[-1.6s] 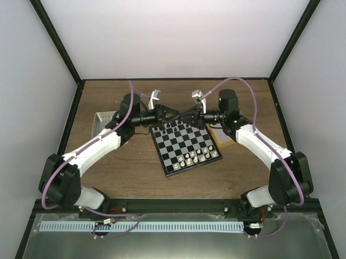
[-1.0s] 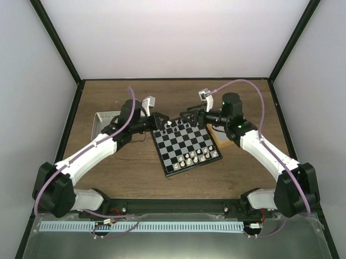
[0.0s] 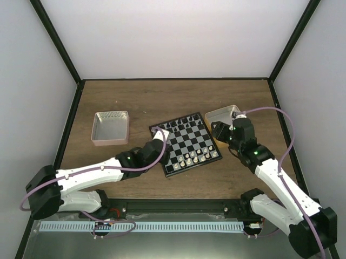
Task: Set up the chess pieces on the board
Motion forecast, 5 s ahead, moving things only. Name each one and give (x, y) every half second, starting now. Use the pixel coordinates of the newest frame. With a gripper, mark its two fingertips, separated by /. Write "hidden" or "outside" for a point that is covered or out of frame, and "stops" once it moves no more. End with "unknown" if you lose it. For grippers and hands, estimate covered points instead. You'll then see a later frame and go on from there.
robot's left gripper: (167, 145)/(169, 145) (169, 157)/(170, 158) (170, 164)/(171, 165) (168, 165)/(173, 167) (166, 162)/(175, 165) (167, 169)/(172, 171) (170, 168)/(172, 169) (165, 160)/(174, 164) (156, 131)/(167, 133) (146, 119)/(156, 120) (147, 121)/(157, 122)
robot's right gripper: (212, 124)/(224, 128) (209, 126)/(221, 131) (208, 127)/(220, 131) (208, 127)/(219, 132) (208, 127)/(219, 132) (207, 128)/(219, 132) (207, 128)/(219, 132) (209, 129)/(221, 134) (225, 126)/(234, 130) (215, 110)/(227, 116) (215, 106)/(223, 110)

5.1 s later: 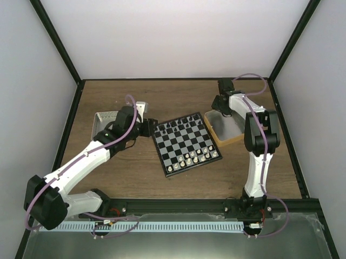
yellow metal tin: (226, 125) (232, 126) (236, 125) stops
robot's right gripper: (217, 107)/(223, 110) (219, 111)/(222, 111) (216, 123)/(218, 123) (216, 112)/(228, 113) (219, 103)/(232, 112) (221, 105)/(228, 110) (220, 112)/(224, 113) (213, 121)/(217, 121) (215, 114)/(225, 116) (241, 115)/(248, 119) (242, 118)/(247, 121)

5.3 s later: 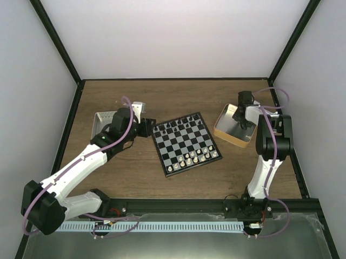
robot's left gripper: (145, 120)/(155, 121) (145, 119)/(155, 121) (146, 120)/(156, 121) (149, 121)/(160, 122) (152, 121)/(163, 122) (148, 124)/(158, 123) (138, 122)/(150, 123) (134, 122)/(147, 123) (134, 123)/(146, 123) (134, 123)/(146, 123) (148, 132)/(160, 134)
robot's right gripper: (242, 119)/(246, 121) (243, 117)/(244, 117) (240, 113)/(241, 114) (208, 113)/(209, 114) (176, 130)/(177, 129) (175, 137)/(176, 137) (171, 144)/(173, 145) (169, 148)/(170, 148) (169, 150)/(171, 151) (170, 148)/(174, 149) (184, 133)/(191, 136)

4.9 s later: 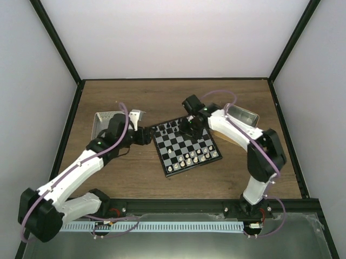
white chess pawn: (170, 151) hidden hidden hidden hidden hidden (167, 162) stops
robot's left gripper: (144, 129)/(156, 131) (165, 144)/(175, 147) (166, 149)/(172, 151) (169, 149)/(171, 150) (165, 159)/(167, 159) (167, 159)/(169, 160) (166, 153)/(173, 155) (158, 125)/(167, 126) (142, 107)/(151, 107) (140, 99)/(149, 99) (139, 97)/(147, 97)
robot's right gripper: (180, 135)/(186, 138) (204, 133)/(211, 137) (206, 131)/(213, 134) (208, 130)/(215, 134) (210, 131)/(216, 135) (210, 132)/(217, 136) (216, 126)/(224, 131) (236, 112)/(247, 123) (241, 107)/(244, 120) (242, 104)/(242, 116) (241, 104)/(242, 116)

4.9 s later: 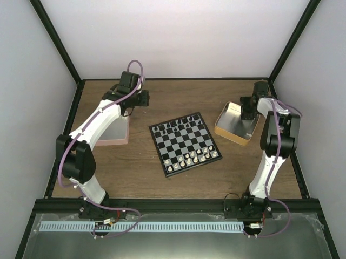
white chess pawn: (249, 135) (250, 136) (253, 135) (255, 134) hidden hidden hidden hidden hidden (188, 138) (188, 139)
robot's left gripper: (139, 97)/(148, 97) (137, 95)/(146, 96) (137, 97)/(145, 97) (136, 96)/(145, 97) (135, 96)/(144, 97) (135, 96)/(144, 97) (135, 96)/(144, 97) (136, 95)/(146, 96) (138, 103)/(147, 103) (135, 107)/(145, 106) (136, 109)/(146, 109)
robot's right gripper: (241, 104)/(242, 116) (241, 109)/(243, 115) (233, 109)/(236, 114) (245, 111)/(249, 119) (252, 132)/(254, 138) (253, 132)/(254, 138) (254, 133)/(254, 134) (241, 118)/(242, 119) (196, 125)/(197, 126) (189, 136)/(189, 137) (186, 137)/(190, 140)

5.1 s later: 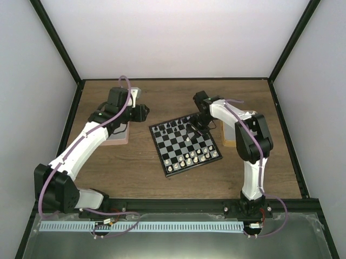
robot's left gripper: (139, 110)/(149, 110) (161, 117)/(172, 119) (182, 128)/(191, 130) (182, 135)/(190, 136) (185, 136)/(190, 137) (186, 137)/(188, 137) (177, 147)/(178, 147) (173, 154)/(174, 155) stops
robot's right gripper: (187, 134)/(191, 138) (202, 114)/(209, 120) (220, 128)/(228, 132) (220, 125)/(228, 130) (220, 126)/(227, 130) (219, 129)/(227, 133) (219, 131)/(226, 135) (218, 133)/(225, 137) stops

